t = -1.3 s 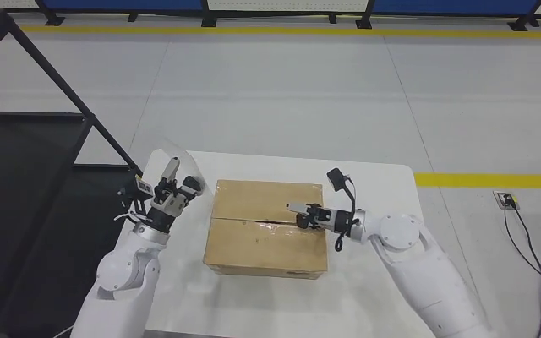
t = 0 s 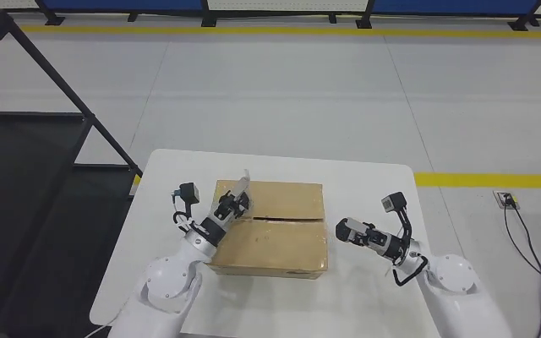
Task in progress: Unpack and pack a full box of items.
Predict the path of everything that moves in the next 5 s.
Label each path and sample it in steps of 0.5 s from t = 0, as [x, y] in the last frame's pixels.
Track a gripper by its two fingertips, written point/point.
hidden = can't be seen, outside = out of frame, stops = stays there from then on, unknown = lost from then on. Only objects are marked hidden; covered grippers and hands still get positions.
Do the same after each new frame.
clear tape strip: [238, 193] [238, 201] [237, 209] [236, 217] [240, 218] [249, 218] [257, 219] [263, 219] stops
robot's left gripper: [246, 197]/[245, 179] [259, 199]/[265, 181] [257, 190]/[257, 172] [232, 226]/[227, 211] [257, 228]/[264, 209] [281, 222]/[291, 200] [294, 214]/[305, 188] [289, 195]/[290, 167] [204, 181]/[174, 161] [171, 198]/[138, 181] [177, 197]/[145, 178]
robot's right gripper: [347, 221]/[337, 226] [357, 224]/[345, 229] [354, 230]/[344, 231] [350, 224]/[340, 226] [355, 227]/[344, 229] [360, 228]/[348, 231] [366, 228]/[352, 231] [365, 229]/[344, 219] [318, 247]/[308, 221] [271, 216]/[284, 217] [275, 213]/[288, 218]

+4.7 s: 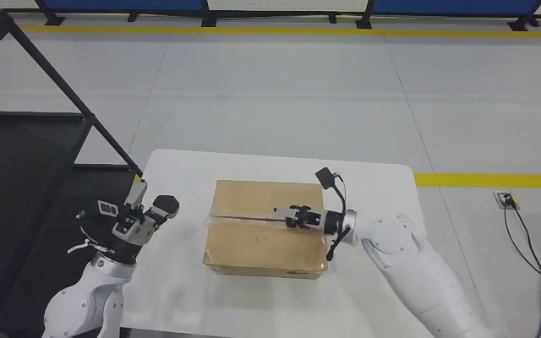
robot's left gripper: [173, 200]/[140, 182] [172, 197]/[140, 178] [160, 205]/[122, 188] [155, 212]/[114, 196] [154, 215]/[114, 199] [155, 214]/[115, 198] [158, 212]/[118, 194] [161, 211]/[123, 192] [164, 210]/[127, 191] [165, 210]/[128, 191] [165, 207]/[131, 186]
robot's right gripper: [275, 209]/[288, 214] [266, 212]/[281, 218] [232, 212]/[257, 218] [201, 216]/[233, 220] [203, 215]/[211, 216] [210, 213]/[212, 214] [237, 211]/[237, 211] [264, 212]/[264, 212] [287, 215]/[287, 215] [309, 215]/[309, 215] [357, 206]/[359, 217]

